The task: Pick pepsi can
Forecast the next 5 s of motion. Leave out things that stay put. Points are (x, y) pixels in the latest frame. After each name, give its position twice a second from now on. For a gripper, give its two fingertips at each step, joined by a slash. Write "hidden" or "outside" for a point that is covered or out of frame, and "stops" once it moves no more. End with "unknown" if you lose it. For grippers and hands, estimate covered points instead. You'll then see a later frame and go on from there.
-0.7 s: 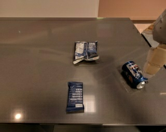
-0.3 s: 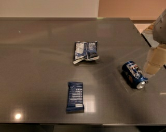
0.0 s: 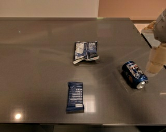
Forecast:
robot gripper: (141, 32)/(149, 75) (134, 32)/(153, 73) (130, 35)/(158, 74) (127, 40)/(163, 77) (124, 48)/(165, 76) (121, 57)/(165, 73) (121, 60)/(165, 73) (120, 61)/(165, 73) (118, 67)/(164, 75) (117, 74)/(161, 77) (117, 77)/(159, 76)

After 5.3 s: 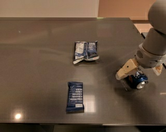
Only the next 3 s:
blue pepsi can: (135, 75) (135, 75) (133, 73) (131, 71) (128, 68) (123, 58) (119, 48)
robot gripper: (117, 78)/(158, 75) (119, 80)/(155, 76) (120, 80)/(151, 76) (121, 78)/(146, 74) (121, 76)/(141, 72) (116, 67)/(137, 63) (111, 57)/(132, 54)

